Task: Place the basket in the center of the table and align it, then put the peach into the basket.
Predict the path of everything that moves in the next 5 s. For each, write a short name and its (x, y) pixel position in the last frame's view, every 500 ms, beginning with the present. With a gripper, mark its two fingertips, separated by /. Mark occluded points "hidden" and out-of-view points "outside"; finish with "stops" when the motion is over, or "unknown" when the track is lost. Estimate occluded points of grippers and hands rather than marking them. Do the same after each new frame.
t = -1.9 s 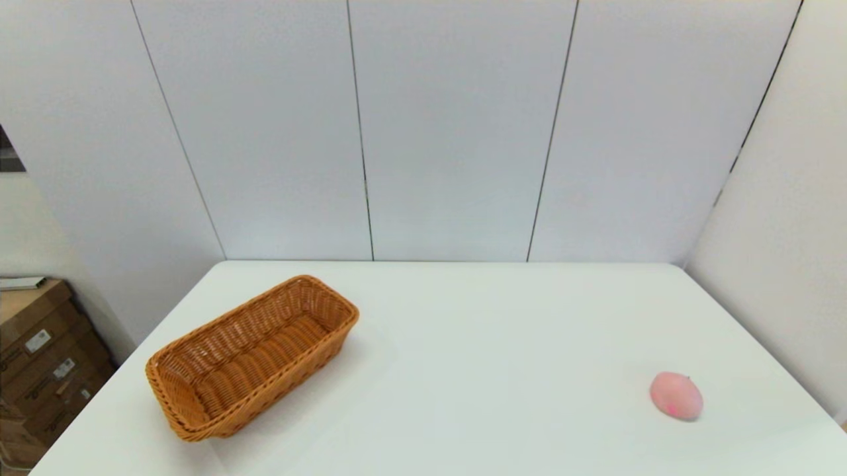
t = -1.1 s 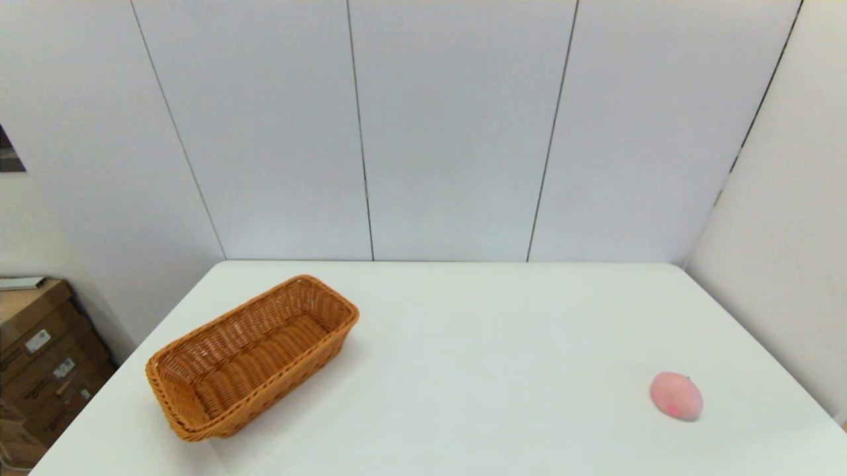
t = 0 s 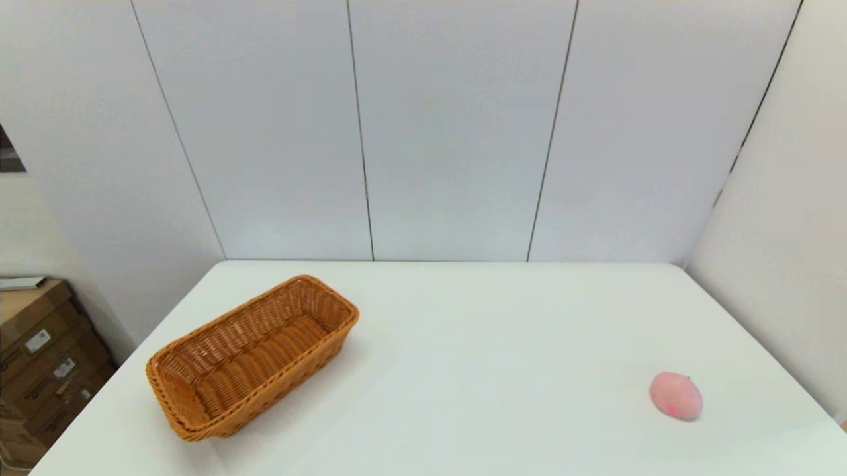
brown wicker basket: (253, 358) (253, 358) (253, 358) (253, 358) (253, 358) (253, 358) (255, 359) (288, 353) (356, 338) (408, 334) (438, 354)
left gripper: outside (54, 389)/(3, 456) (134, 406)/(64, 475) (187, 401)/(111, 468) (211, 386)/(145, 448) (215, 388)/(168, 430) (206, 394)/(181, 413) (225, 378)/(213, 387) (280, 343)/(269, 351) (330, 332)/(320, 340) (359, 356)/(348, 364)

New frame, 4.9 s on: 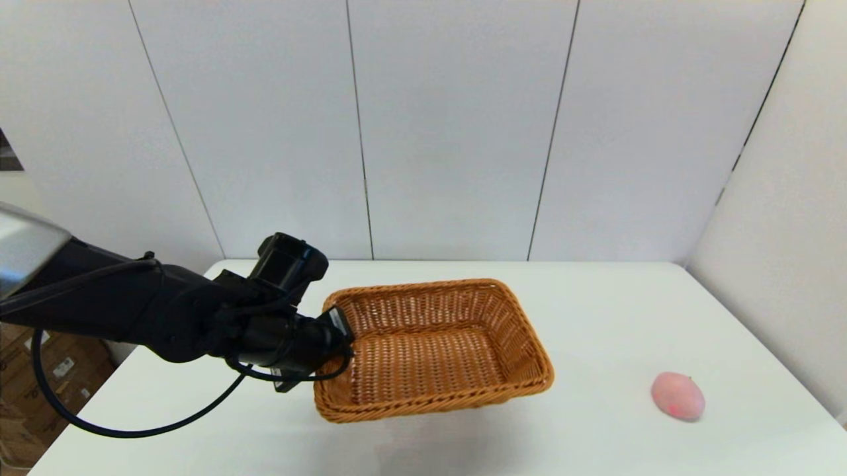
brown wicker basket: (433, 350) (453, 365) (454, 377) (455, 389) (454, 399) stops
left gripper: (353, 353)/(343, 361) (373, 364)/(363, 372) (375, 375)/(365, 382) (376, 385)/(366, 391) (377, 394)/(367, 399) (388, 384)/(353, 403) (359, 325)/(318, 346) (327, 270)/(288, 288) outside outside outside

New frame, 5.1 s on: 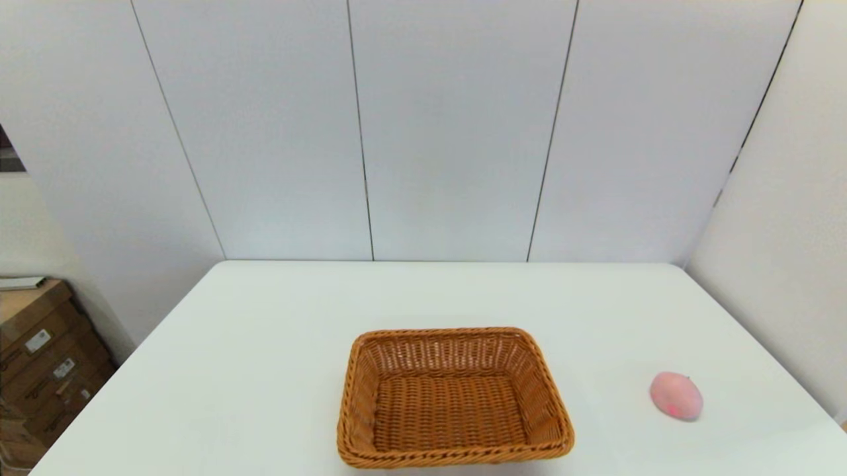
pink peach: (676, 397) (676, 397) (676, 397) (676, 397) (676, 397) (676, 397) (676, 396) (673, 394) (663, 364) (630, 339) (564, 369)
right gripper: outside outside outside outside outside outside (658, 395)/(695, 380) (670, 394)/(691, 382) (667, 366)/(681, 357) (635, 335)/(651, 327) (571, 349)/(588, 338)

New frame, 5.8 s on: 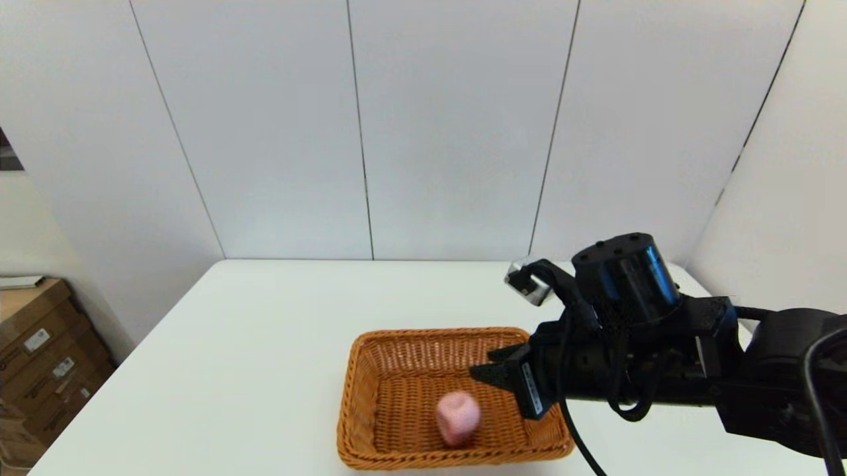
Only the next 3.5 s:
right gripper: (468, 372)/(487, 354) (510, 320)/(549, 299) (646, 291)/(677, 275) (773, 332)/(774, 324) outside outside outside outside

